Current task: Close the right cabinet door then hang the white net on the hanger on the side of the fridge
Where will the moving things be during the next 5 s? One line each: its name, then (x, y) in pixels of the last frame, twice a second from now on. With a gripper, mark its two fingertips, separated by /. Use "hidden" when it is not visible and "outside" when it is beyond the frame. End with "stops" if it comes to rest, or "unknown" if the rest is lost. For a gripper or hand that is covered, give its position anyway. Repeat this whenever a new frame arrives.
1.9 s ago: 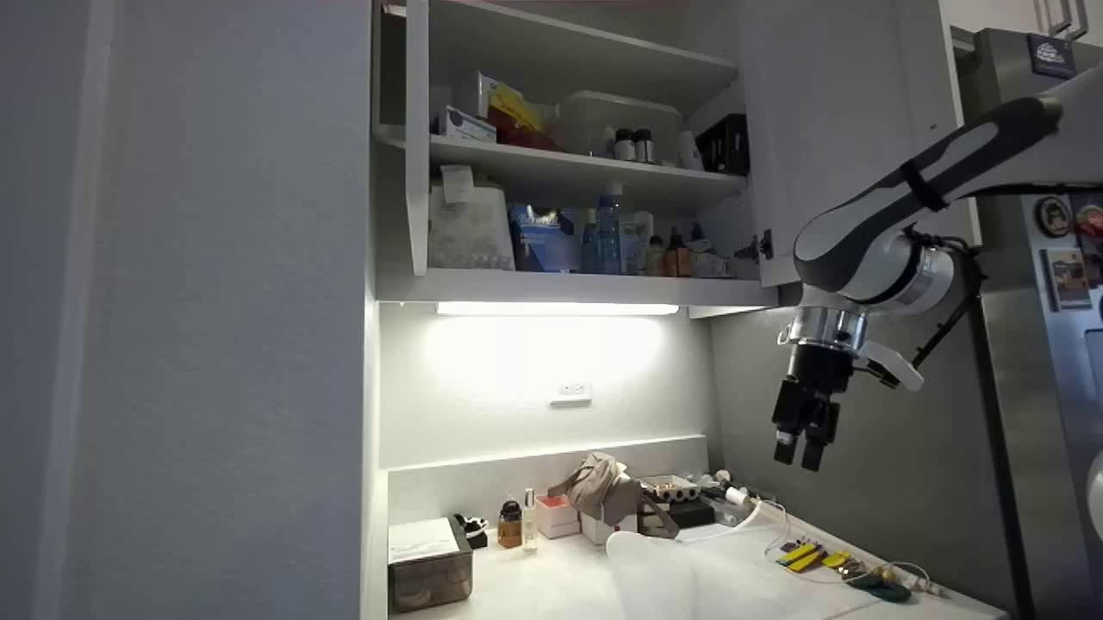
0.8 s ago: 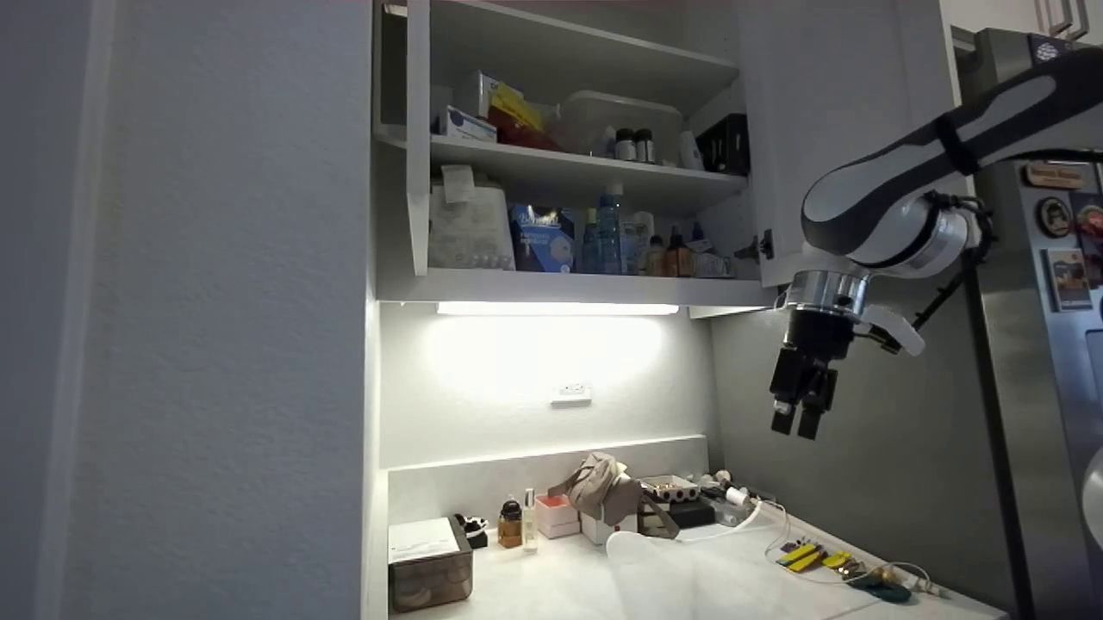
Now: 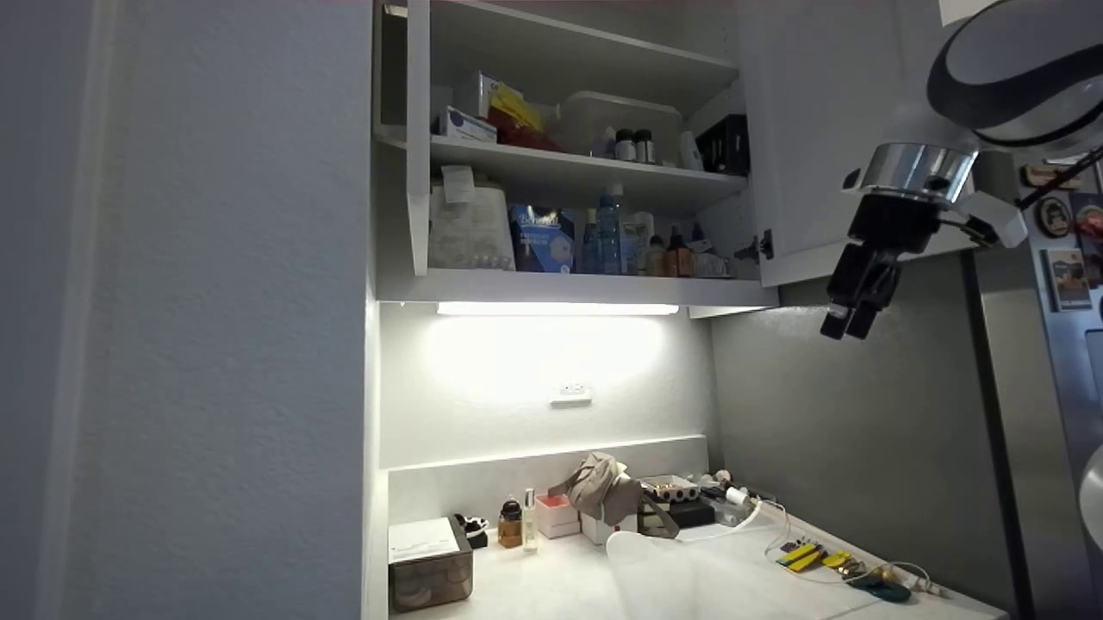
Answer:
grey cabinet door with metal handle: (853, 127) (853, 127) (853, 127) (853, 127) (853, 127) (853, 127) (853, 127) (853, 127) (852, 127) (839, 127) (821, 127)
gripper: (848, 337)/(826, 337) (886, 283)/(854, 294) (910, 254)/(868, 269) (948, 218)/(898, 235) (984, 184)/(929, 207) (1015, 179)/(957, 201) (1027, 190)/(969, 207) (994, 200)/(943, 215) (975, 214)/(928, 227) (916, 235)/(882, 236) (882, 236)/(855, 232)

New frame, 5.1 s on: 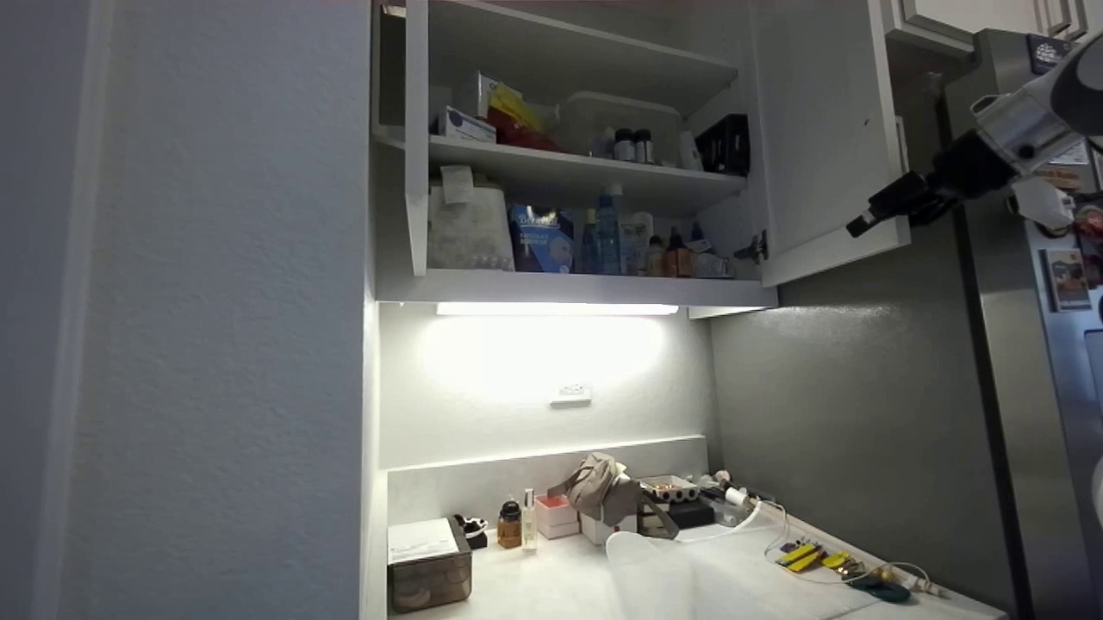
grey cabinet door with metal handle: (819, 127) (775, 128) (738, 131) (727, 134) (727, 134) (727, 134) (721, 135) (705, 137) (698, 138) (694, 139) (688, 139)
gripper: (876, 236)/(849, 232) (801, 239)/(780, 235) (754, 261)/(735, 261) (796, 281)/(776, 285) (778, 266)/(767, 269) (751, 238)/(751, 238) (730, 227)/(730, 227) (697, 234)/(697, 234) (692, 227)/(692, 227) (688, 270)/(687, 270) (694, 317)/(693, 317)

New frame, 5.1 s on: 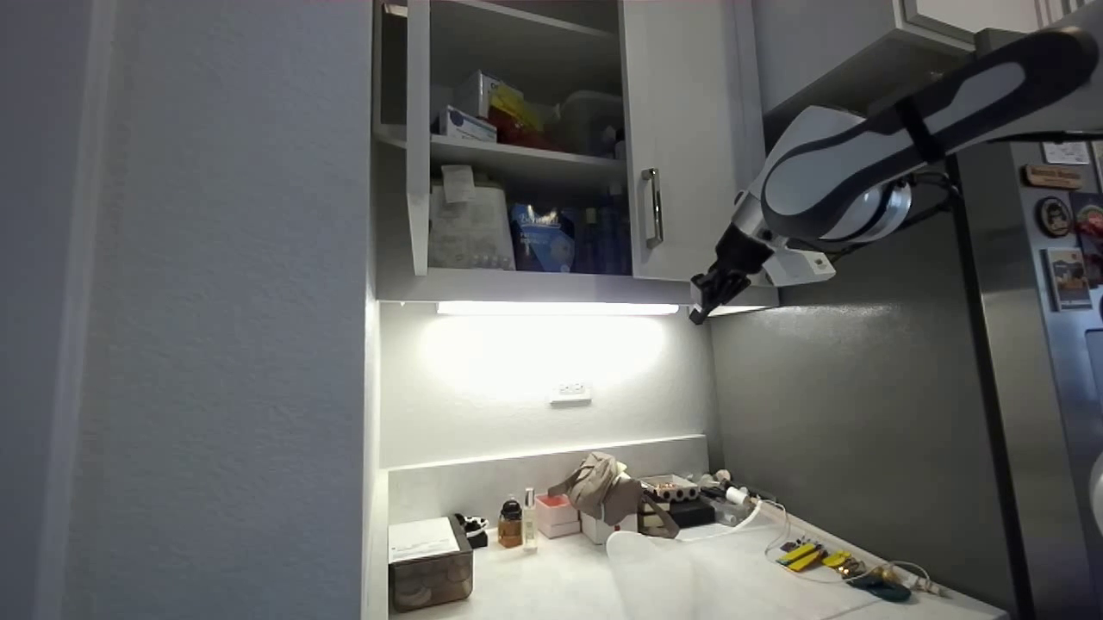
gripper: (694, 320)/(694, 320) (721, 327)/(721, 327) (763, 360)/(763, 360) (809, 401)/(807, 402) (844, 418)/(828, 426) (829, 431)/(809, 445) (813, 454)/(801, 470) (809, 484)/(800, 503) (810, 504)/(803, 527) (812, 524)/(807, 548) (828, 543)/(824, 568)

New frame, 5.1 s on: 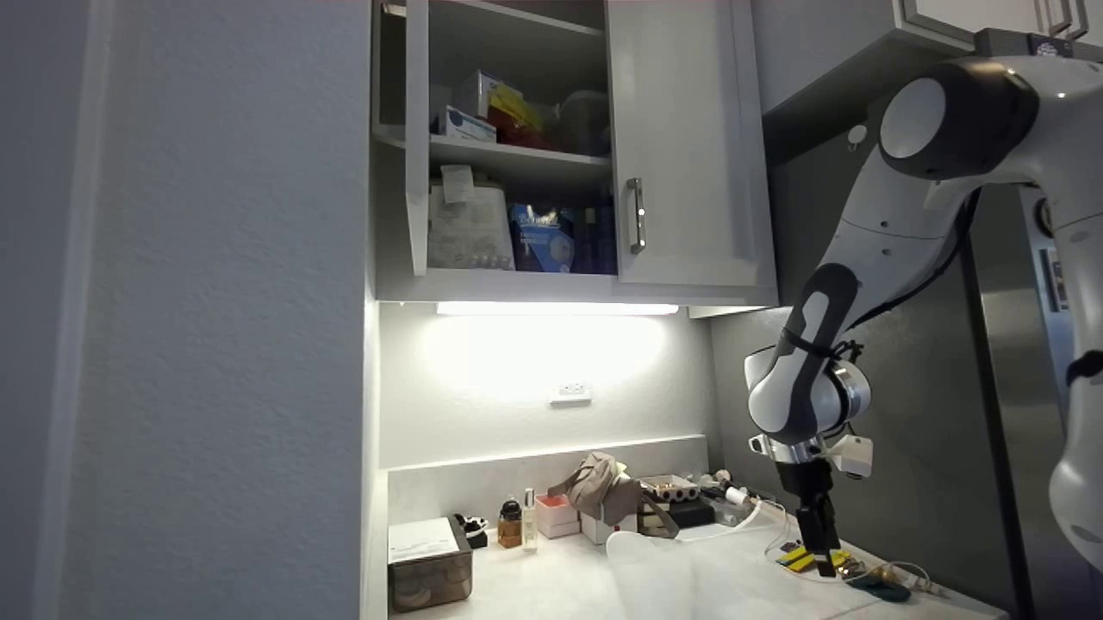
gripper: (832, 547)/(828, 573) (838, 556)/(834, 582) (842, 564)/(838, 590) (841, 576)/(838, 596) (835, 580)/(832, 595) (834, 568)/(827, 591) (834, 578)/(831, 589) (843, 575)/(839, 589) (838, 570)/(833, 591) (833, 569)/(828, 588) (829, 573)/(827, 582)

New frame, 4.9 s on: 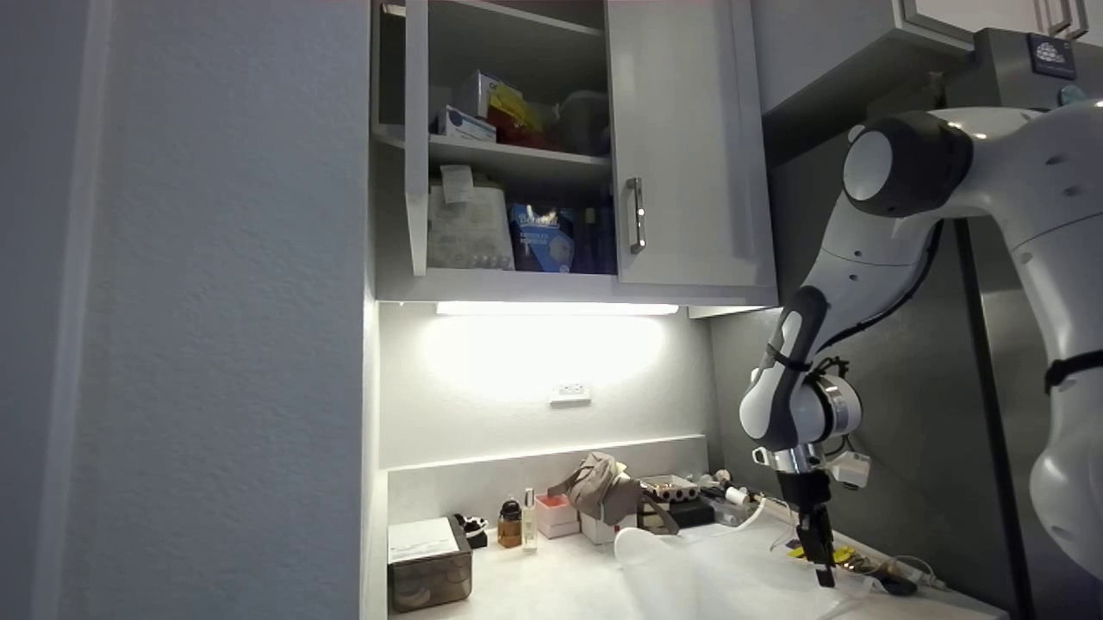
gripper: (830, 572)/(827, 583) (830, 566)/(825, 584) (829, 562)/(823, 583) (817, 555)/(808, 572) (823, 557)/(814, 574) (831, 566)/(823, 580) (828, 573)/(826, 578) (825, 576)/(824, 576) (793, 537)/(793, 537) (746, 479)/(746, 480) (726, 445)/(726, 445)

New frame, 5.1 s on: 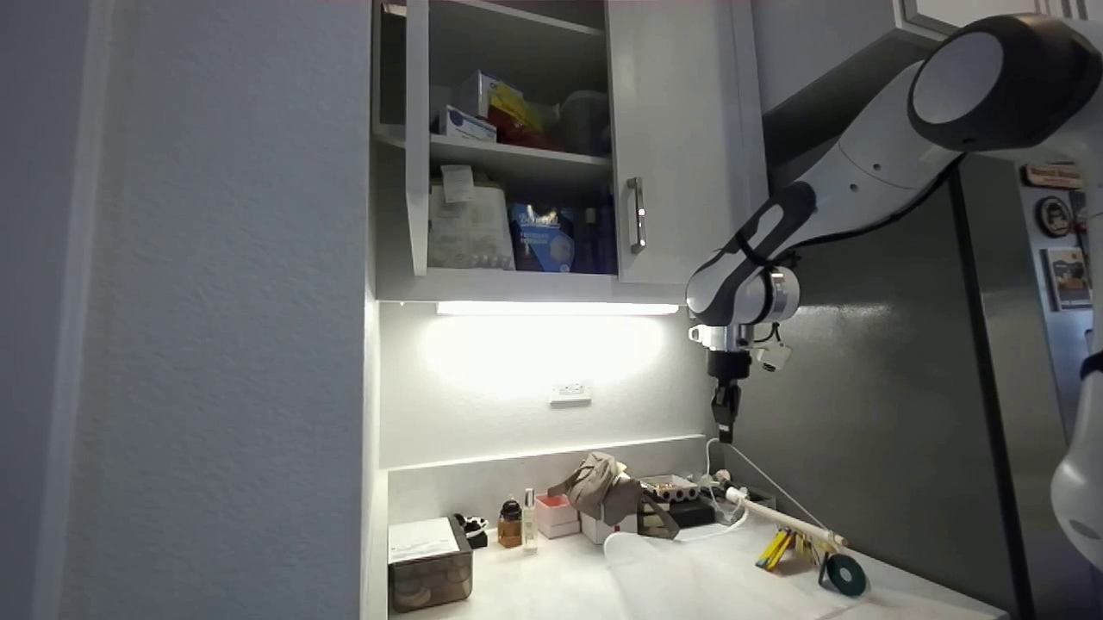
white net with wooden rod and earrings: (736, 572) (734, 571) (732, 565) (751, 560) (761, 553) (764, 538) (769, 518) (771, 496) (804, 474) (840, 459) (868, 448)
gripper: (726, 441)/(726, 441) (738, 412)/(738, 412) (770, 378)/(770, 378) (796, 347)/(796, 347) (803, 321)/(803, 321) (790, 293)/(790, 293) (796, 255)/(796, 255) (806, 224)/(806, 224) (815, 189)/(815, 189) (829, 159)/(828, 159) (845, 133)/(844, 133)

